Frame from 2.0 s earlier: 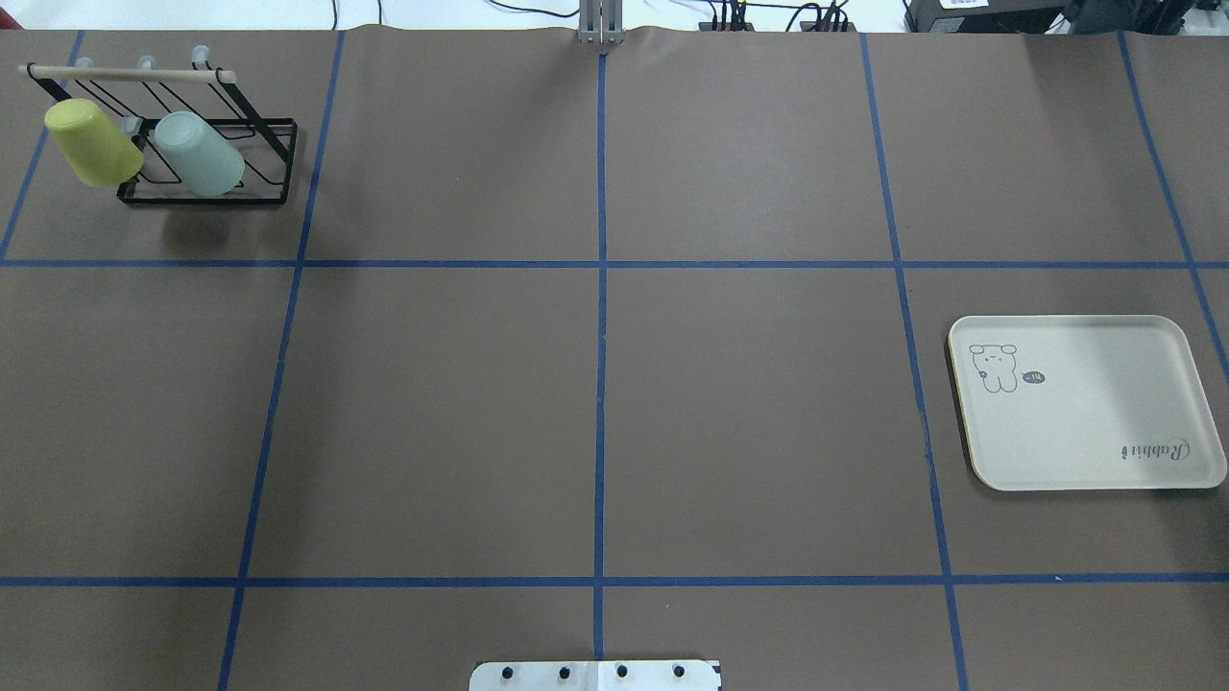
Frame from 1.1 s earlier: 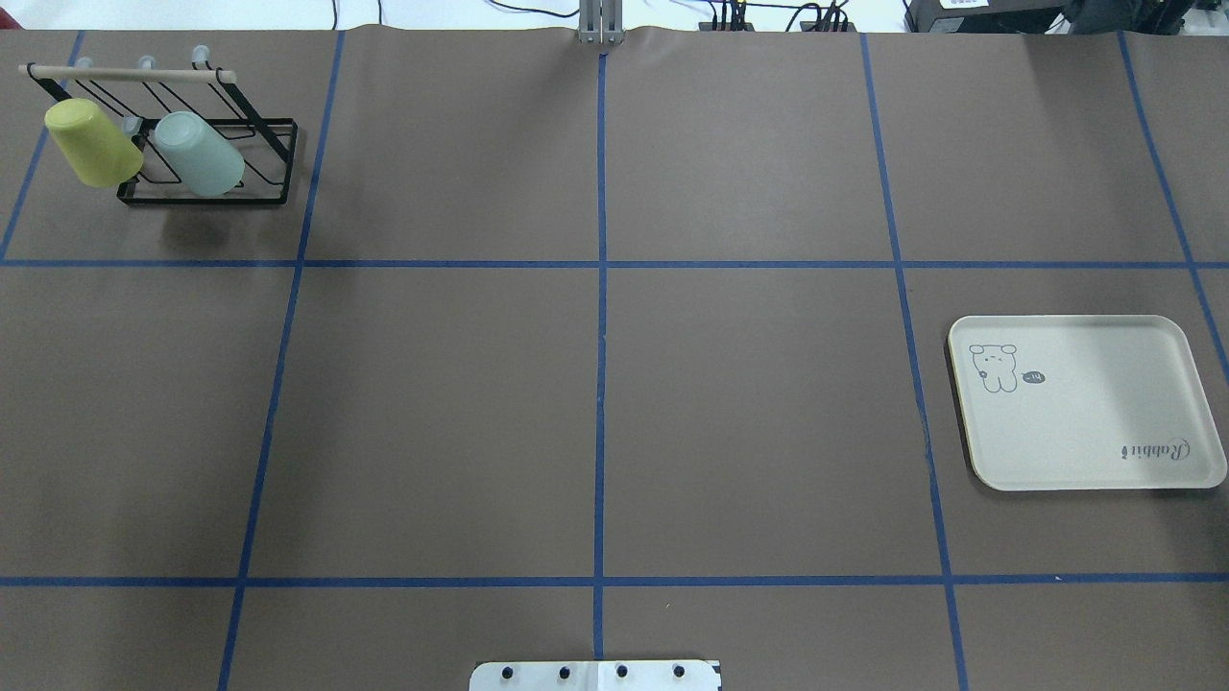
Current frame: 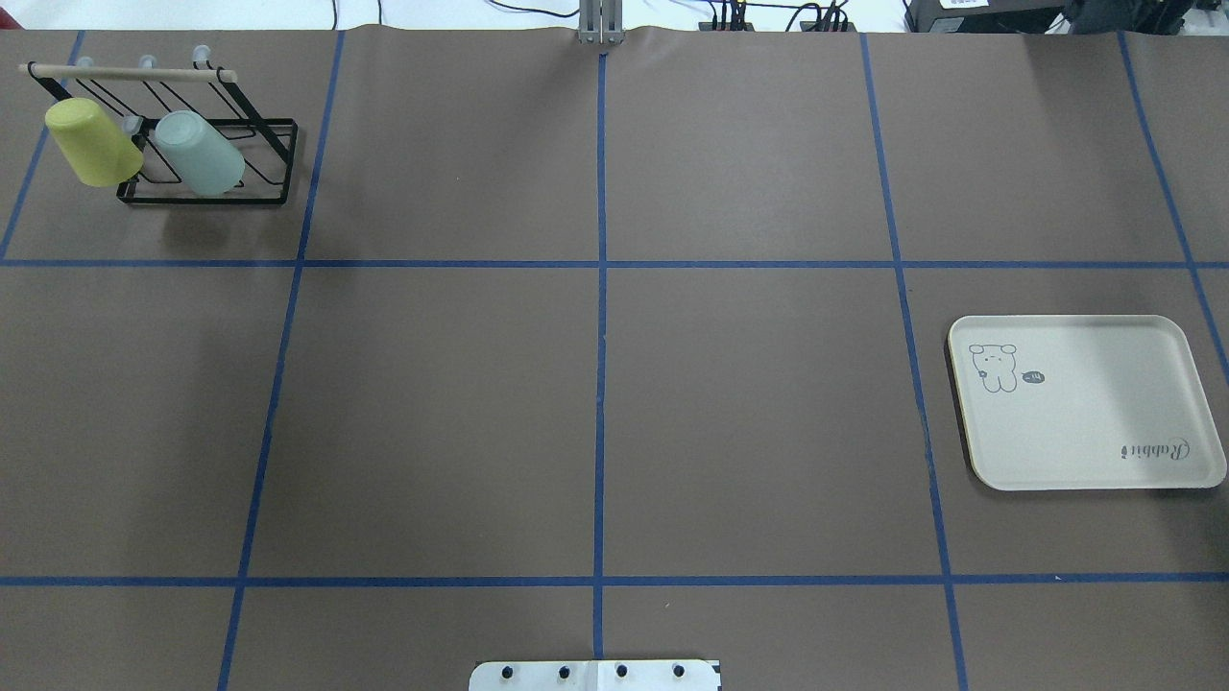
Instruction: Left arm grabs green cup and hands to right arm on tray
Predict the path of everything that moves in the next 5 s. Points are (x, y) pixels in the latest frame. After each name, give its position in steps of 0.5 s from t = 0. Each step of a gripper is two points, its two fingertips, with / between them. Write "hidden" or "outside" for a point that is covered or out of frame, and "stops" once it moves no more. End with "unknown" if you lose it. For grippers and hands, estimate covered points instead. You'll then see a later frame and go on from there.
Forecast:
robot's left gripper: outside (52, 123)/(117, 131) (143, 130)/(211, 136) (142, 134)/(213, 143) (143, 132)/(213, 144) (148, 132)/(217, 143) (153, 134)/(223, 146) (165, 143)/(229, 155) (170, 146)/(226, 156) (174, 145)/(223, 155) (174, 133)/(222, 142)

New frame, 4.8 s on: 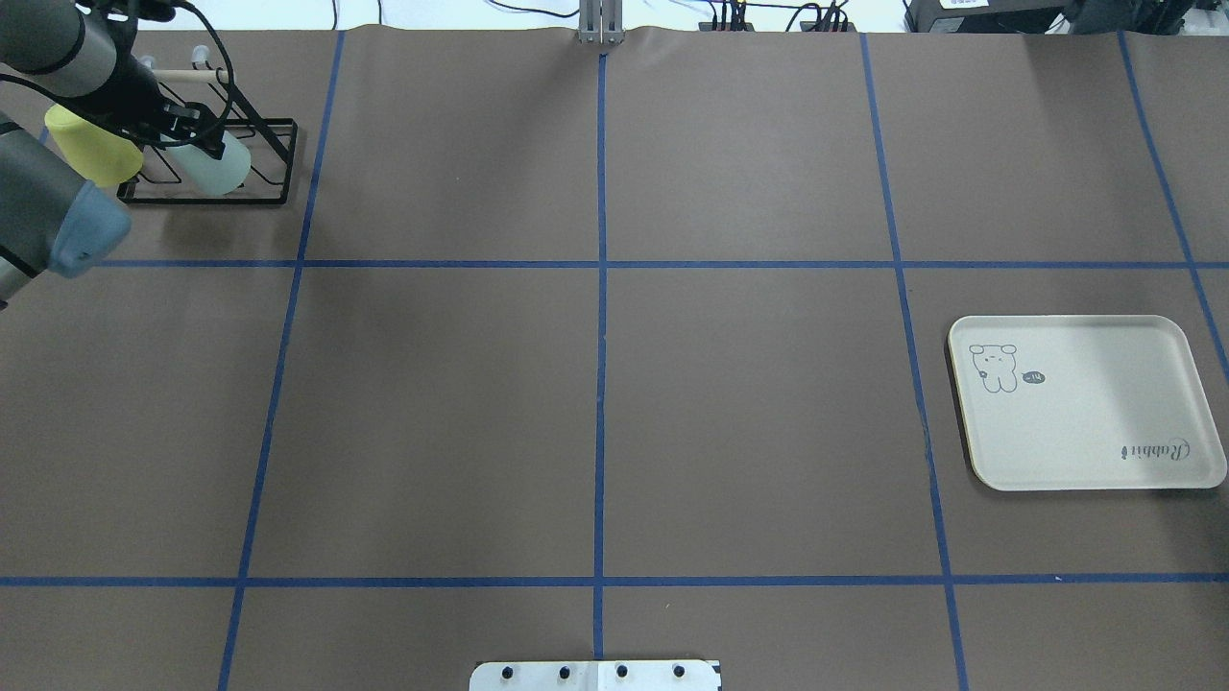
pale green cup: (205, 154) (204, 126) (187, 97) (191, 84) (263, 103) (335, 109) (419, 150) (495, 205) (542, 259) (559, 285) (572, 283)
robot's left gripper: (175, 141)/(222, 150) (167, 113)/(216, 122) (132, 71)/(186, 80) (144, 70)/(199, 72) (225, 99)/(275, 90) (300, 114)/(342, 91) (388, 154)/(421, 120) (459, 216)/(486, 180) (504, 279)/(530, 237) (518, 304)/(545, 262) (531, 307)/(554, 257)
robot's right gripper: outside outside outside outside outside (1182, 239)/outside (1116, 227)/(1157, 244) (1054, 167)/(1086, 191) (892, 146)/(917, 178) (752, 243)/(753, 263) (735, 268)/(716, 293)

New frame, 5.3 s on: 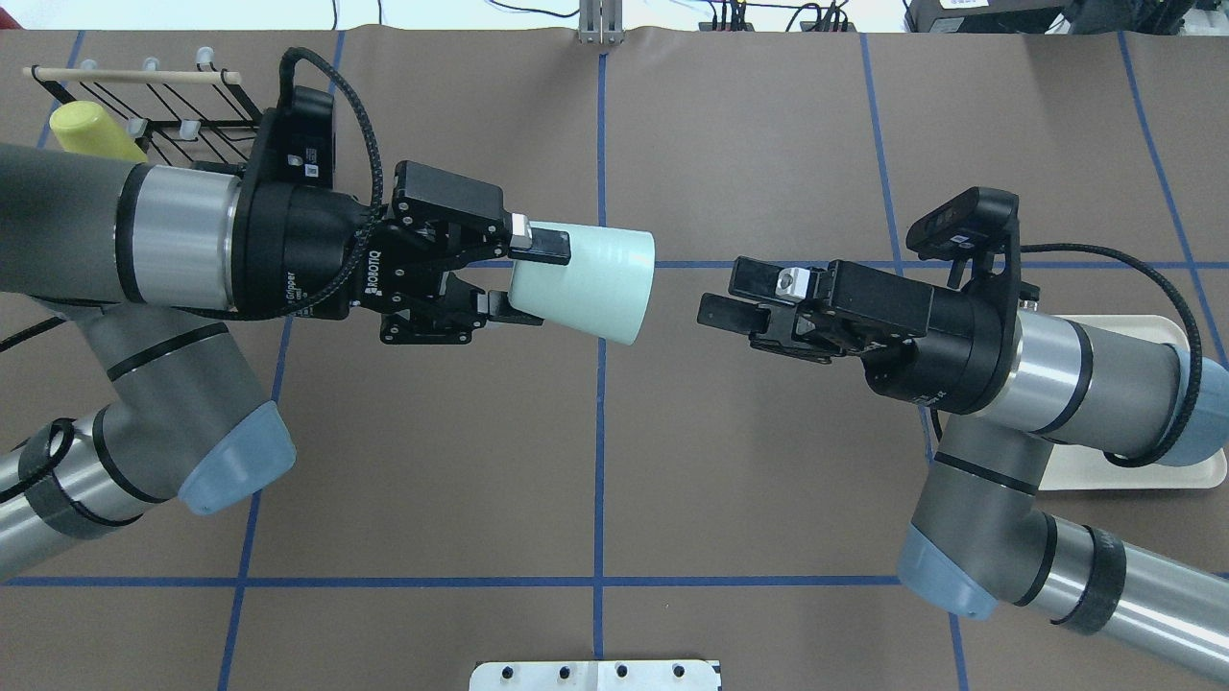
pale green cup: (584, 278) (598, 291) (614, 325) (620, 336) (620, 336) (620, 336) (619, 325) (630, 286) (680, 247) (750, 211) (863, 226)
robot's left gripper: (542, 305)/(564, 250) (553, 314)/(574, 258) (572, 356)/(597, 303) (576, 361)/(601, 309) (575, 361)/(600, 309) (575, 362)/(600, 310) (568, 358)/(596, 298) (537, 344)/(569, 278) (474, 308)/(507, 252) (380, 245)/(428, 203) (268, 203)/(327, 185)
robot's right gripper: (727, 271)/(698, 302) (727, 257)/(689, 296) (721, 238)/(680, 282) (707, 254)/(669, 298) (693, 282)/(659, 323) (662, 311)/(646, 333) (645, 312)/(644, 314) (658, 274)/(658, 276) (652, 224)/(653, 226) (726, 188)/(728, 190) (844, 190)/(847, 192)

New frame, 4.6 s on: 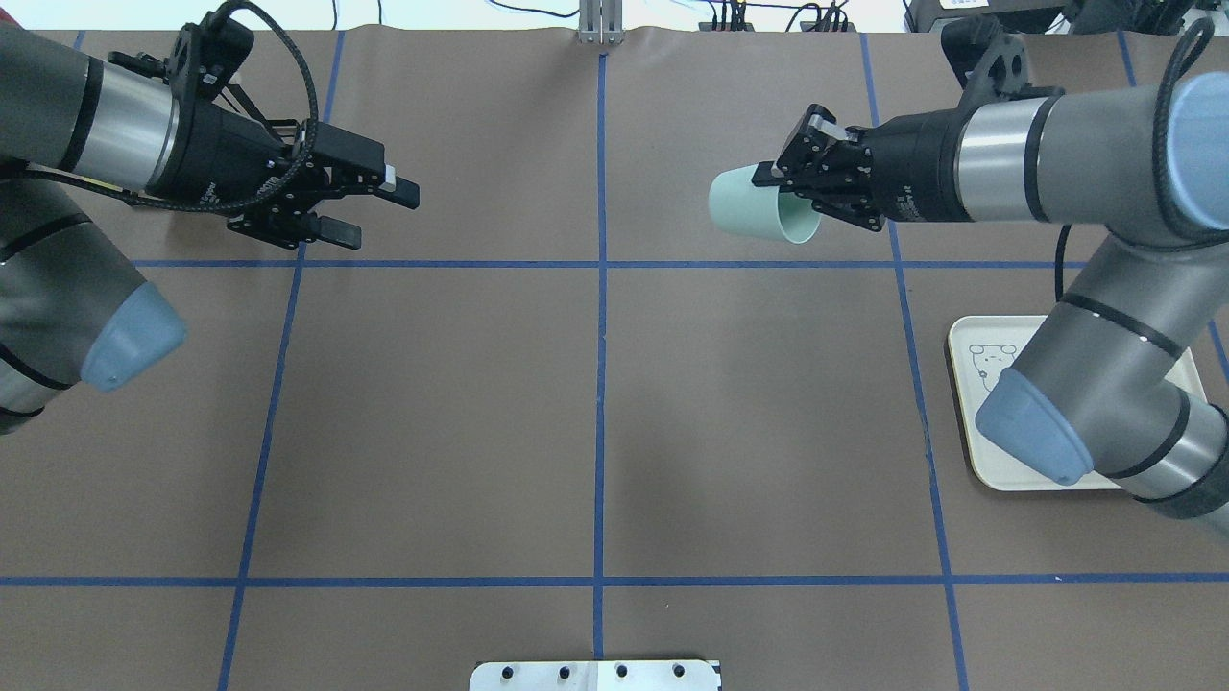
pale green cup: (764, 203) (888, 232) (1007, 276) (1078, 328) (1094, 354) (1090, 369) (1087, 382) stops
robot's left gripper: (362, 236)/(413, 198) (240, 196)/(300, 183) (53, 167)/(116, 181) outside outside outside outside outside outside outside outside
robot's right gripper: (752, 180)/(754, 183) (865, 200)/(868, 201) (968, 262)/(972, 262) (1058, 324)/(1062, 324) (1061, 367)/(1066, 366) (1036, 378)/(1081, 373) (1033, 351)/(1114, 346) (1143, 300)/(1227, 290) outside outside outside

